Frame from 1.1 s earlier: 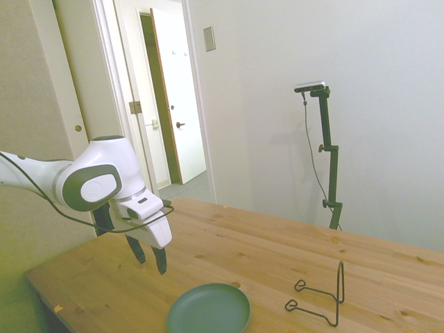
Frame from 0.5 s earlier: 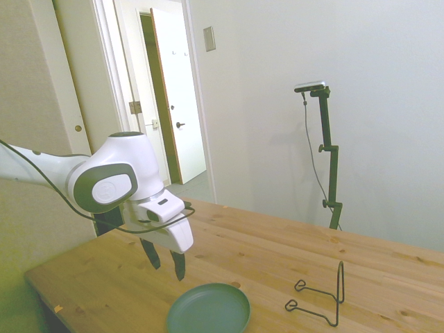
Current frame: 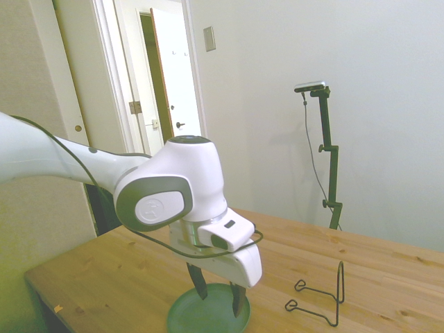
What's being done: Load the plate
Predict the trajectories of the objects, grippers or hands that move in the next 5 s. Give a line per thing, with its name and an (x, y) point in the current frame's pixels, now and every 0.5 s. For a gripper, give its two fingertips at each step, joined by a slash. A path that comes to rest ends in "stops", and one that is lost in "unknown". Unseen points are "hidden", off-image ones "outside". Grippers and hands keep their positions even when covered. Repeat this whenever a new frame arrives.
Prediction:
green plate: (208, 314) (208, 314) (208, 314) (208, 314) (208, 314) (204, 315) (209, 284) (231, 240) (288, 227) (312, 229) (295, 247)
gripper: (230, 308)/(201, 292) (247, 328)/(215, 308) outside/(216, 313) outside/(214, 313) outside/(223, 328) outside (237, 308)/(237, 308) (262, 223)/(262, 223) (318, 202)/(318, 202) (325, 195)/(325, 195) (292, 224)/(292, 224)

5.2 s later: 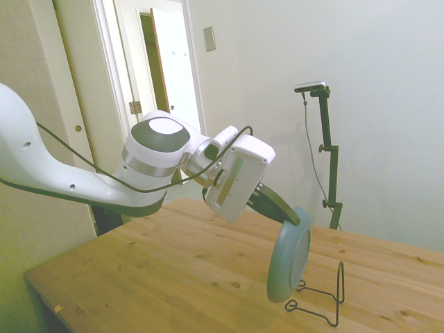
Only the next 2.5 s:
green plate: (289, 255) (311, 253) (318, 261) (320, 268) (325, 271) (321, 277)
gripper: (295, 220)/(295, 220) (317, 217)/(317, 217) (323, 229)/(323, 229) (325, 236)/(325, 236) (329, 238)/(329, 238) (333, 232)/(325, 240)

